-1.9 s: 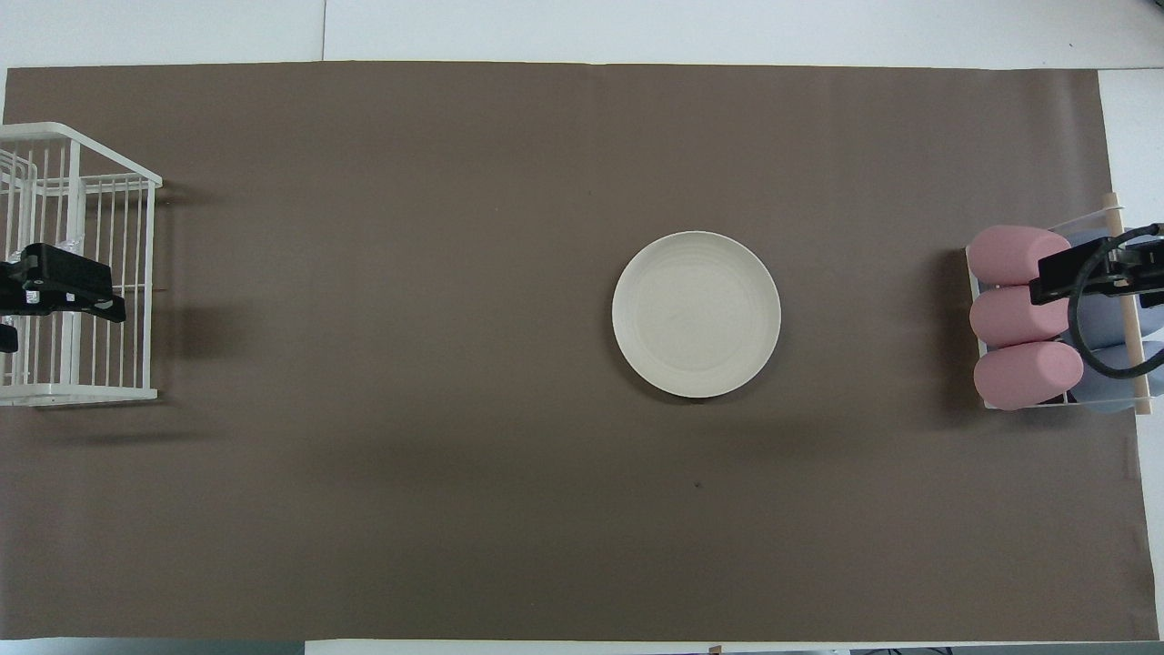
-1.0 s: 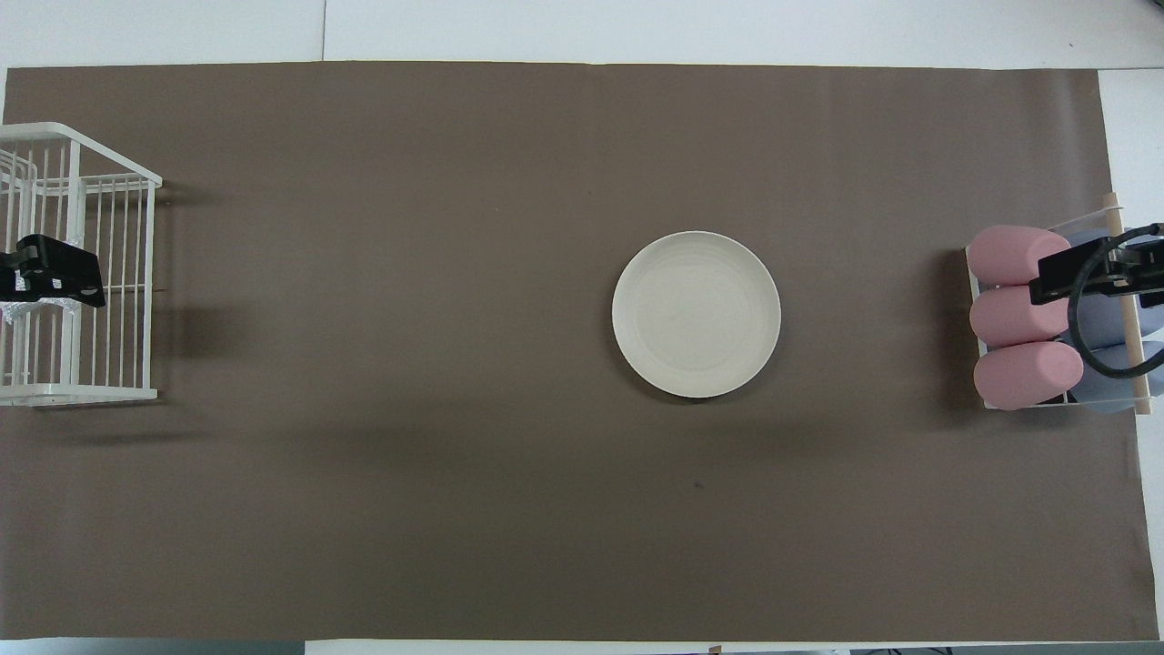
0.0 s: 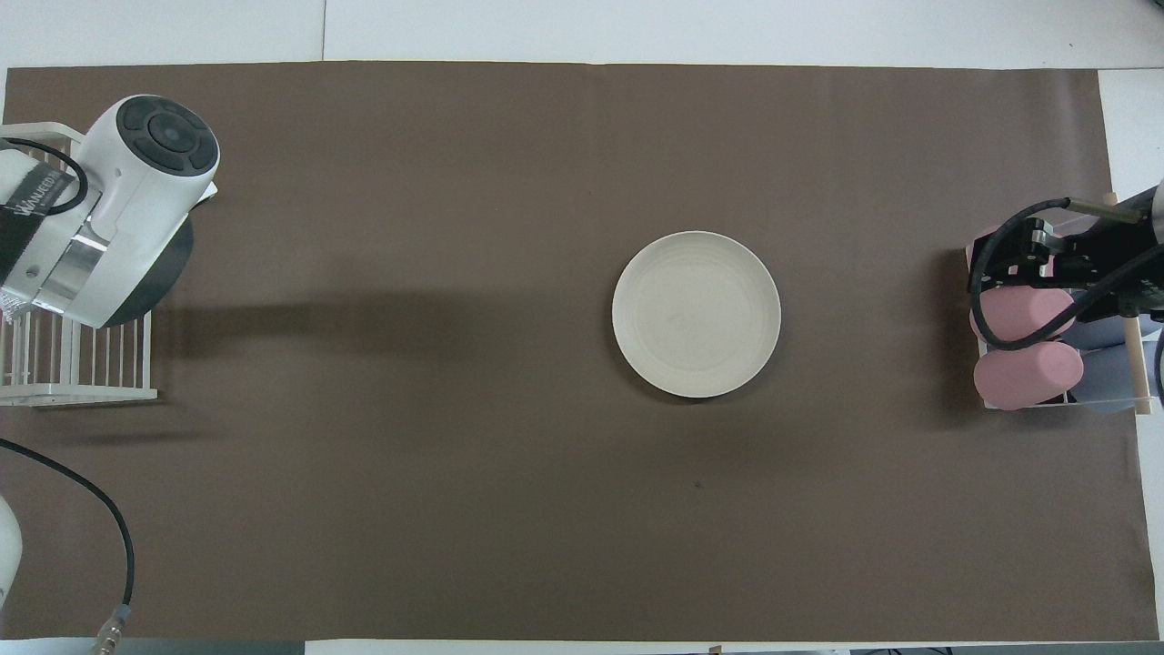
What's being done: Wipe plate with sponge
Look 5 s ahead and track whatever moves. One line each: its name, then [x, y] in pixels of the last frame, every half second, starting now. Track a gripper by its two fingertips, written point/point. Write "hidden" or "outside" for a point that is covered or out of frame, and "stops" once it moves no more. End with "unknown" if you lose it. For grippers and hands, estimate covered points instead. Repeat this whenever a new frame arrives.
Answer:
silver mesh sponge: hidden [38, 291] [38, 291] [36, 290] [82, 300] [194, 310] [272, 312] [367, 382] [440, 436] [489, 476] [504, 493]
robot's left gripper: [115, 264]/[17, 248] [117, 265]/[22, 244] [92, 265]/[25, 250] [59, 260]/[52, 259] [71, 259]/[64, 258] [183, 270]/[177, 272] [249, 272]/[246, 277] [338, 348]/[338, 351] [430, 405]/[430, 407] [487, 453]/[487, 454] [487, 467]/[487, 467]
robot's right gripper: [1081, 307]/[977, 281] [1046, 316]/[944, 279] [1030, 322]/[933, 277] [1003, 329]/[909, 279] [998, 330]/[905, 280] [965, 343]/[879, 280] [904, 367]/[835, 286] [826, 402]/[769, 309] [661, 524]/[615, 422] [585, 543]/[547, 440] [585, 541]/[553, 437]

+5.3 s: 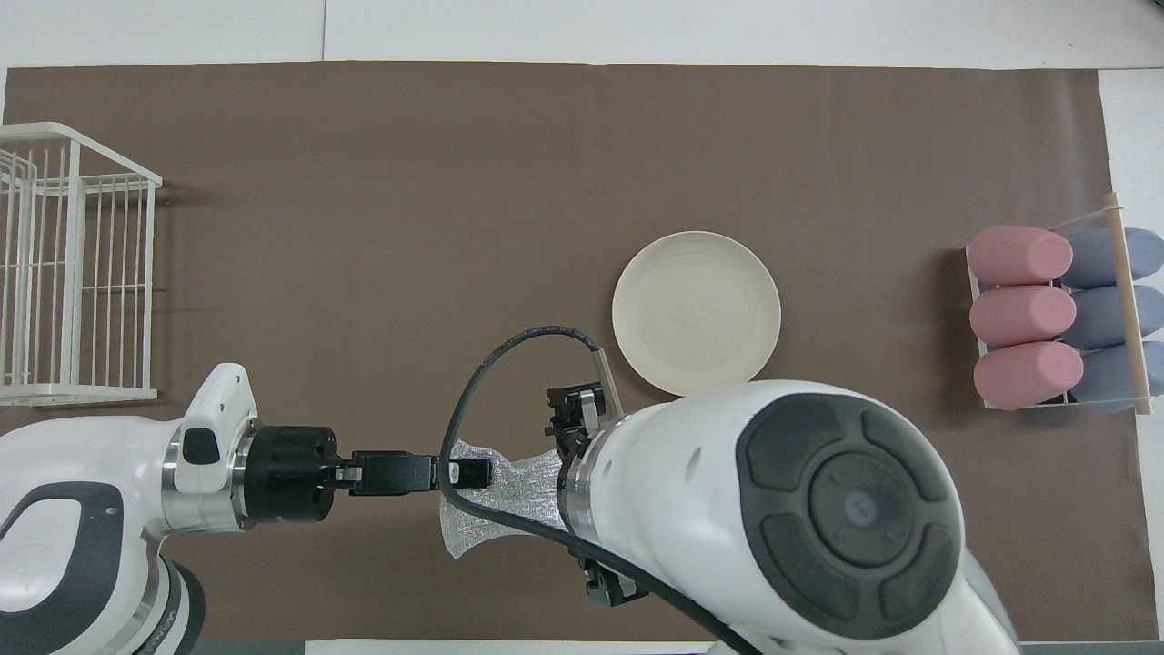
silver mesh sponge: [504, 497] [502, 498] [498, 504] [493, 510] [491, 516] [536, 499] [619, 411] [646, 374] [656, 359] [725, 328] [693, 338]
robot's left gripper: [486, 469]/[486, 469] [485, 472]/[485, 472] [481, 477]/[481, 477] [480, 480]/[480, 480] [480, 495]/[481, 494] [464, 491]/[468, 490] [441, 491]/[439, 489] [420, 502]/[398, 497] [357, 505]/[324, 499] [288, 505]/[237, 493] [243, 486]/[179, 474]
robot's right gripper: [582, 540]/[559, 433] [517, 555]/[505, 448] [535, 568]/[523, 463] [516, 557]/[507, 483] [512, 522]/[509, 506] [521, 529]/[518, 518] [650, 398]/[646, 390] [657, 350]/[653, 343] [665, 347]/[661, 341] [732, 315]/[728, 310] [688, 328]/[684, 323]

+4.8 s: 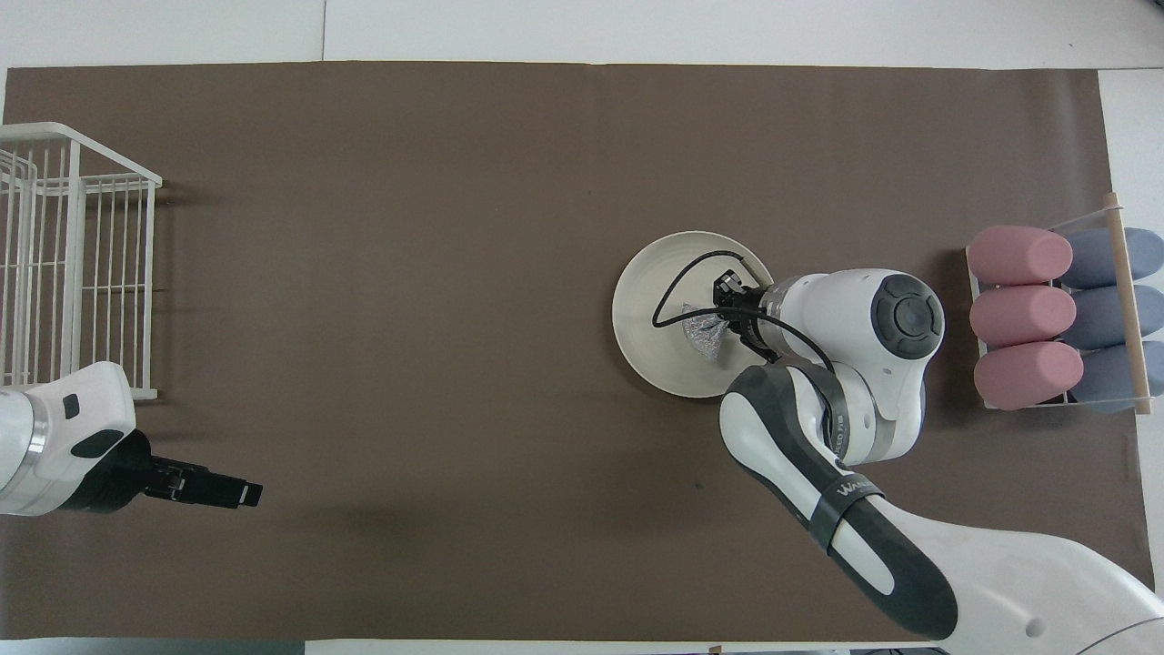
silver mesh sponge: [717, 329] [663, 349] [722, 326] [701, 334] [653, 356] [665, 363] [706, 373] [679, 396] [646, 412] [631, 424] [629, 426]
robot's left gripper: [252, 493]/[192, 480] [241, 474]/[173, 472] [241, 472]/[173, 472] [241, 470]/[173, 471] [240, 470]/[172, 470] [240, 469]/[172, 470] [280, 453]/[223, 466] [347, 432]/[320, 455] [445, 438]/[430, 462] [541, 423]/[528, 457] [582, 388]/[566, 441]
robot's right gripper: [720, 318]/[716, 313] [665, 339]/[661, 333] [726, 310]/[722, 305] [706, 318]/[701, 313] [659, 343]/[655, 337] [659, 350]/[655, 344] [709, 356]/[703, 348] [709, 389]/[704, 378] [662, 418]/[659, 407] [648, 430]/[646, 419] [648, 430]/[646, 419]

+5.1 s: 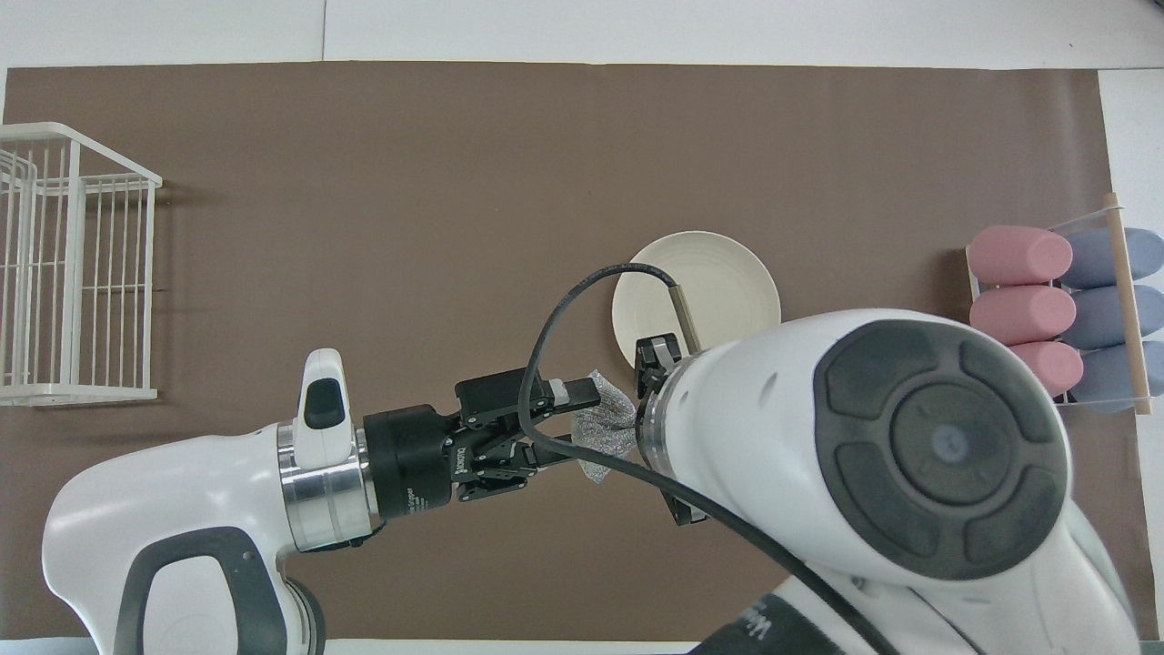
silver mesh sponge: [629, 426] [629, 426] [628, 427] [621, 425] [608, 424] [506, 428] [351, 437] [262, 437] hidden hidden [25, 295]
robot's left gripper: [592, 388]/[575, 441] [620, 410]/[608, 441] [619, 422]/[617, 428] [616, 420]/[614, 426] [591, 417]/[589, 422] [487, 423]/[483, 426] [342, 424]/[336, 426] [255, 414]/[248, 415] [201, 403]/[193, 403] [109, 354]/[102, 354] [51, 277]/[43, 276]
robot's right gripper: [648, 430]/[646, 419] [649, 430]/[647, 418] [649, 430]/[647, 418] [683, 447]/[654, 372] [800, 382]/[719, 317] [920, 312]/[824, 292] [1006, 284]/[911, 283] [1034, 285]/[936, 294] [1070, 282]/[971, 293] [1119, 277]/[1020, 291] [1124, 289]/[1021, 285]

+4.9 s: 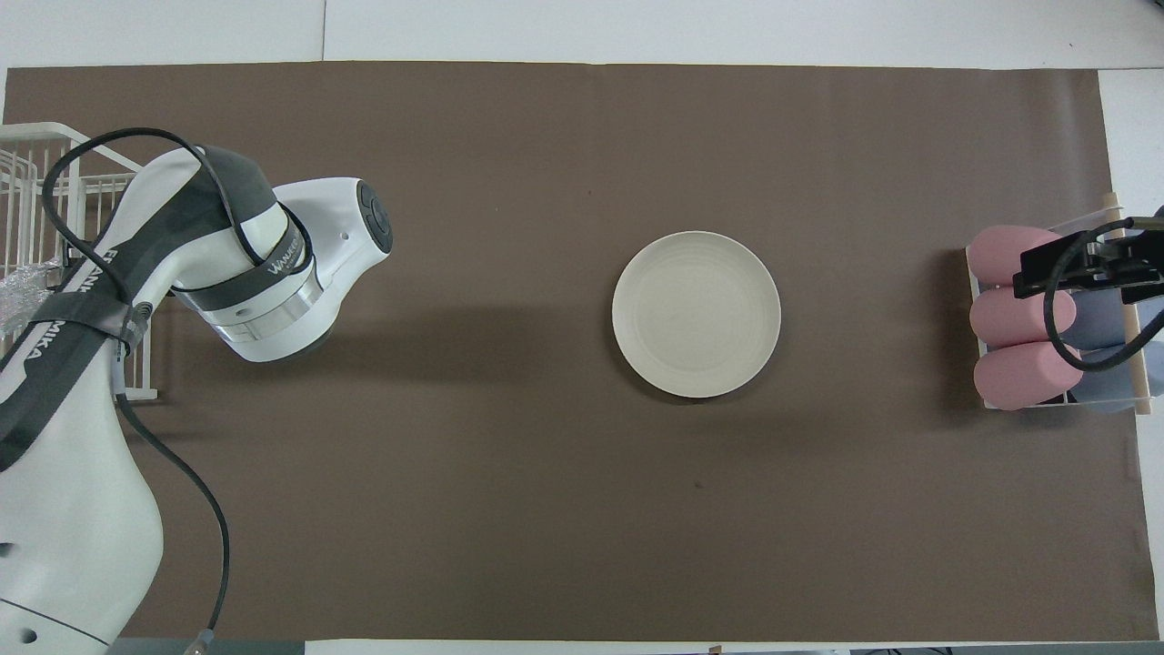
silver mesh sponge: [25, 295] hidden hidden hidden hidden [47, 282] [46, 280] [47, 272] stops
robot's left gripper: [54, 283]/[47, 281] [42, 262]/[34, 261] [57, 263]/[50, 262] [84, 265]/[26, 260] [102, 265]/[17, 257] [139, 253]/[46, 262] [141, 245]/[40, 276] [126, 323]/[21, 356] [132, 322]/[35, 357] [130, 322]/[28, 345] [115, 314]/[9, 334]

